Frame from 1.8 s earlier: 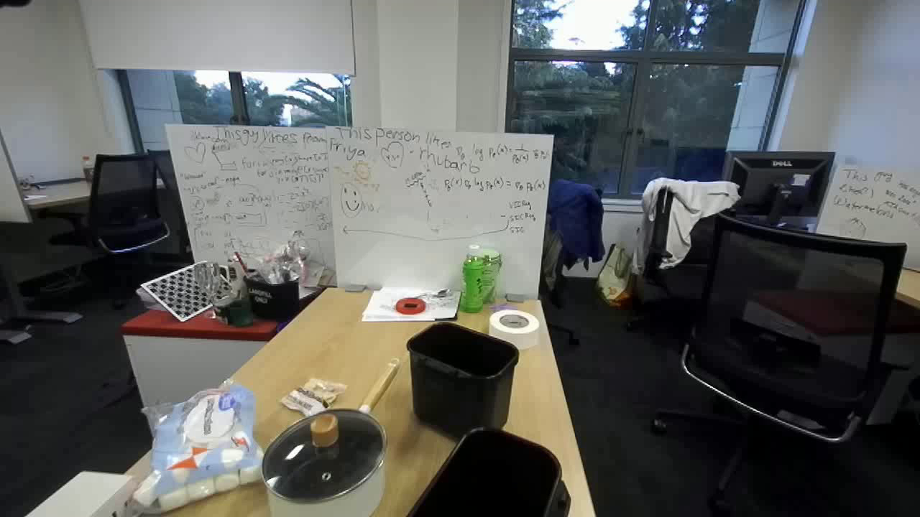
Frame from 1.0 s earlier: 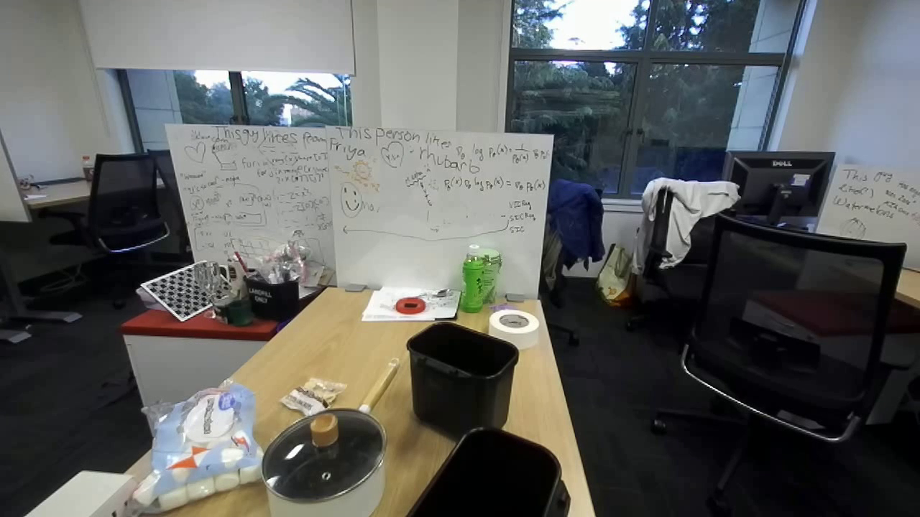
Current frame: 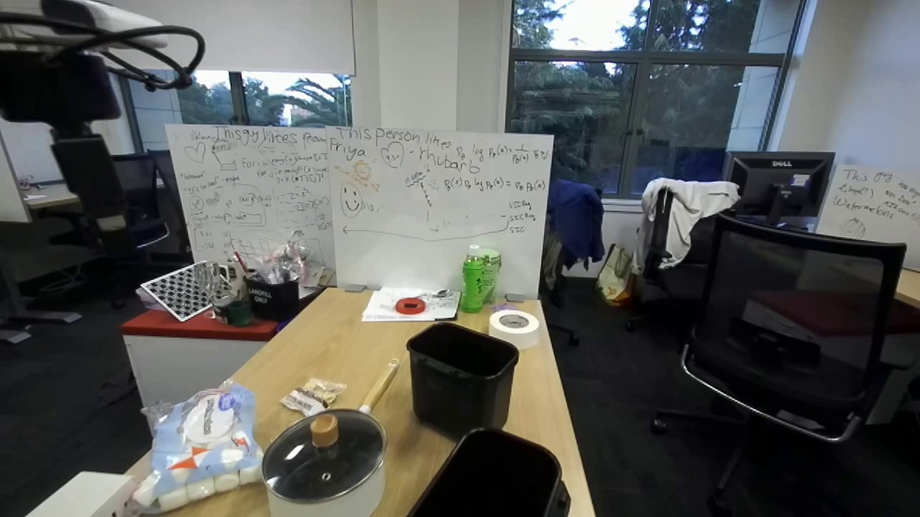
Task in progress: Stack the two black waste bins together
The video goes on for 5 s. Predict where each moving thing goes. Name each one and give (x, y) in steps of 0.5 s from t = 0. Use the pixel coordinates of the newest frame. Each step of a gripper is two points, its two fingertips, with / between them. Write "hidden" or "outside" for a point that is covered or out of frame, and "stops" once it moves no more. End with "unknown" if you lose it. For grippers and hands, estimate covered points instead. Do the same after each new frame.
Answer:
robot gripper: (105, 250)/(115, 224) (124, 246)/(137, 221) (144, 241)/(160, 218) (226, 252)/(253, 228) (309, 263)/(346, 237) (313, 265)/(352, 239) (318, 267)/(358, 241) (330, 278)/(371, 251) (359, 305)/(398, 276) (388, 332)/(424, 300) (400, 352)/(438, 320)

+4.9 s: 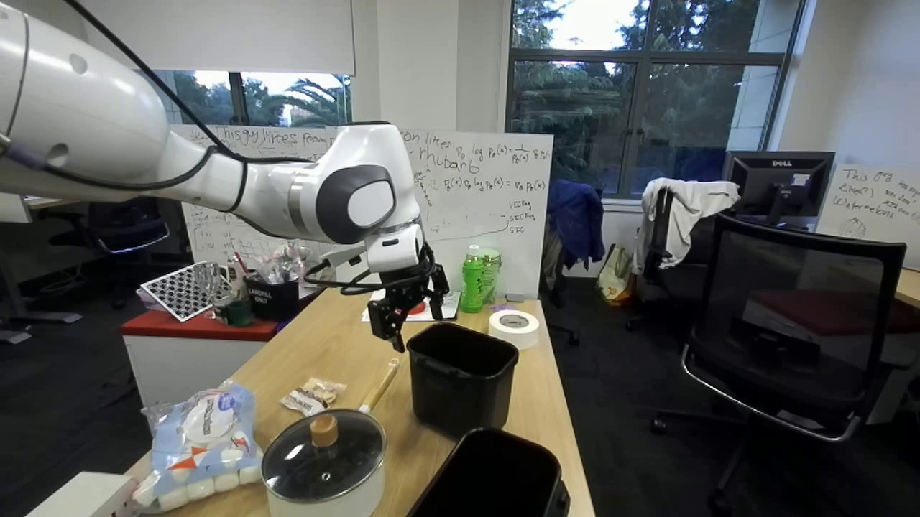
black waste bin: (463, 379) (463, 379) (463, 379) (463, 379) (462, 379) (462, 379) (460, 342) (459, 301) (462, 296) (465, 294) (468, 292)
robot gripper: (400, 350)/(438, 319) (400, 360)/(437, 327) (397, 370)/(435, 336) (396, 379)/(432, 345) (402, 374)/(423, 354) (408, 369)/(415, 363) (408, 333)/(414, 327) (408, 294)/(414, 288) (414, 281)/(420, 276) (420, 271)/(425, 266) (426, 262)/(431, 258)

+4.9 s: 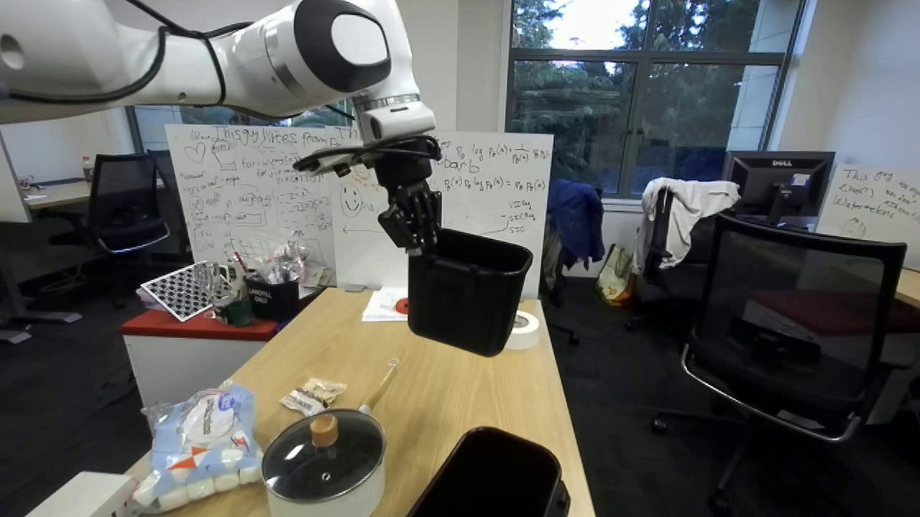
black waste bin: (467, 292) (469, 292) (473, 294) (485, 302) (491, 305) (497, 308) (500, 325) (493, 351) (454, 364) (441, 375) (450, 367)
robot gripper: (424, 263)/(430, 258) (431, 261)/(436, 256) (443, 259)/(446, 253) (465, 259)/(466, 253) (479, 261)/(479, 254) (489, 263)/(488, 256) (510, 276)/(506, 270) (533, 297)/(525, 293) (522, 317)/(502, 310) (517, 334)/(496, 325) (527, 333)/(506, 323)

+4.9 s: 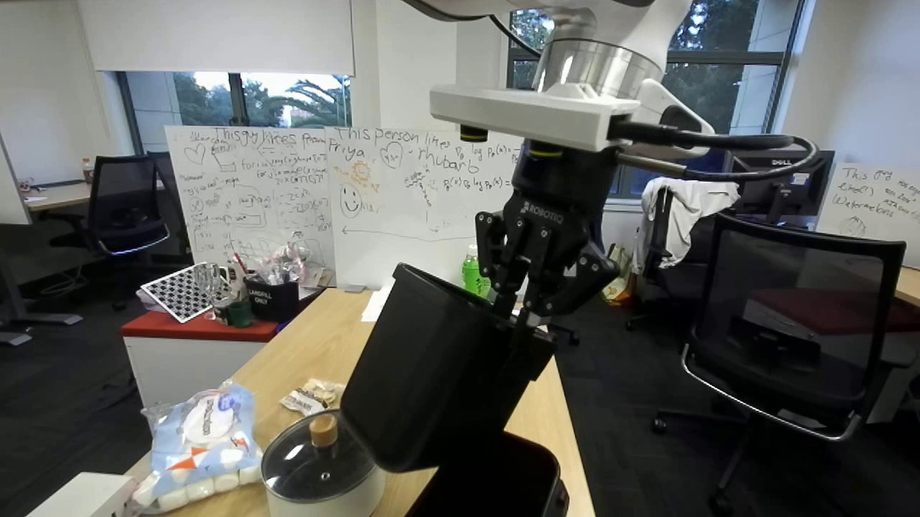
black waste bin: (446, 369) (463, 362) (479, 355) (495, 354) (507, 377) (507, 400) (502, 421) (497, 418) (501, 421) (506, 431) (510, 442)
robot gripper: (523, 335)/(502, 325) (539, 329)/(518, 319) (554, 323)/(535, 314) (570, 322)/(551, 313) (590, 339)/(566, 329) (601, 360)/(575, 347) (607, 385)/(581, 368) (599, 385)/(575, 369) (596, 392)/(573, 376) (602, 407)/(579, 391) (617, 422)/(579, 399)

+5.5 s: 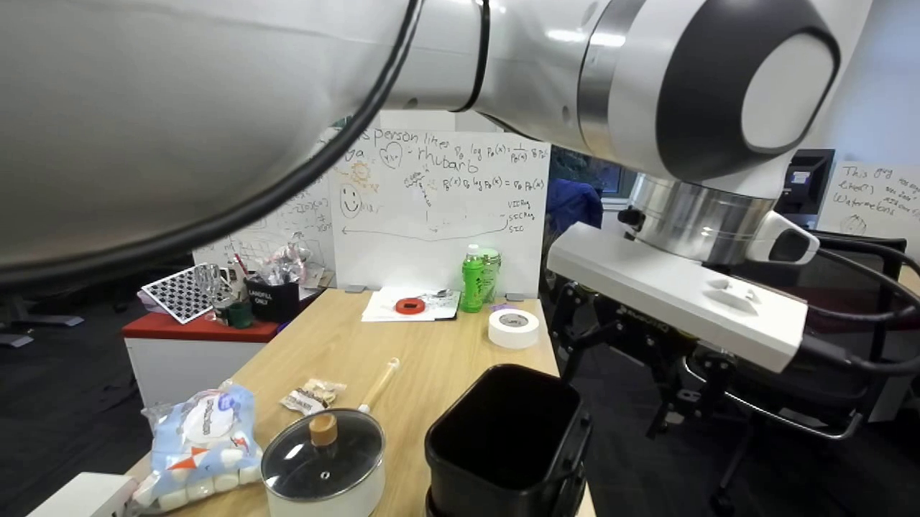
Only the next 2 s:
robot gripper: (651, 435)/(562, 386) (646, 433)/(545, 370) (627, 461)/(497, 389) (639, 450)/(482, 404) (645, 439)/(484, 408)

